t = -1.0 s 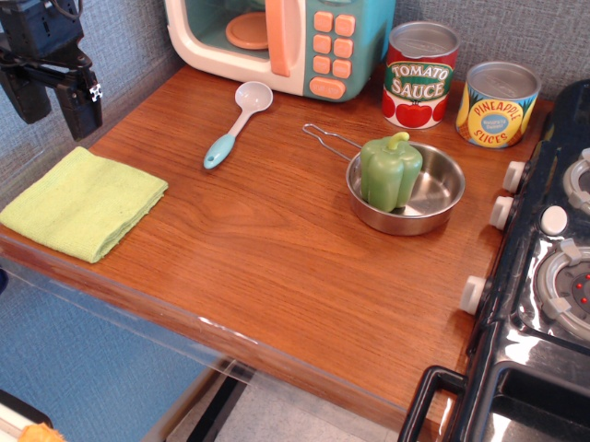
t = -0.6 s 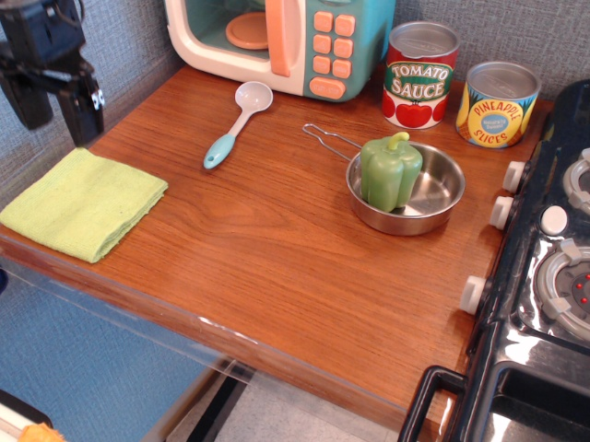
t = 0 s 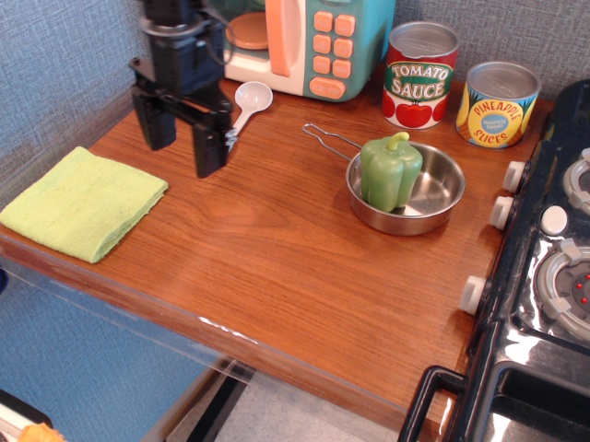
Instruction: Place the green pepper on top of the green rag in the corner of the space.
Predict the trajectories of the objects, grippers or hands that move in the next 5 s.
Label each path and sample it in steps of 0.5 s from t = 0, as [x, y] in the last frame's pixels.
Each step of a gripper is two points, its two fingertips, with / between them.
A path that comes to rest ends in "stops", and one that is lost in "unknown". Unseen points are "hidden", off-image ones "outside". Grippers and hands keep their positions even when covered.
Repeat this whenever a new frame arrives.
green bell pepper: [390, 172] [390, 172] [390, 172] [391, 174] [393, 175] [392, 175] [385, 157] [272, 89] [132, 109] [43, 151] [44, 177]
black robot gripper: [160, 146]/[211, 172] [245, 123]/[297, 148] [329, 100]/[383, 124] [348, 124]/[400, 149] [368, 147]/[417, 174] [367, 151]/[414, 179] [358, 131]/[407, 154] [239, 63]/[291, 86] [100, 83]/[150, 106] [13, 131]/[59, 148] [16, 154]/[58, 173]

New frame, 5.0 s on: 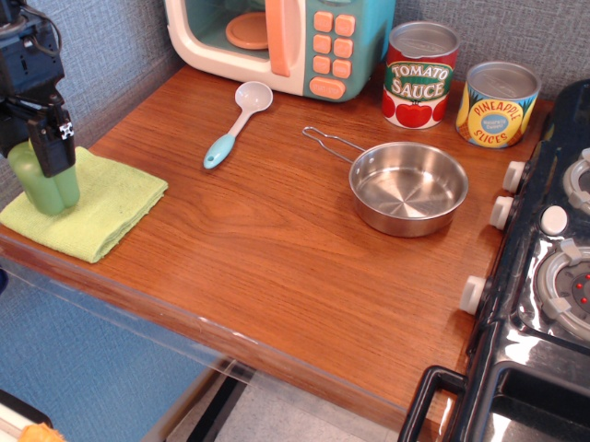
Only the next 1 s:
black robot gripper: [16, 154]/[58, 173] [9, 137]/[57, 157] [0, 59]/[49, 77]

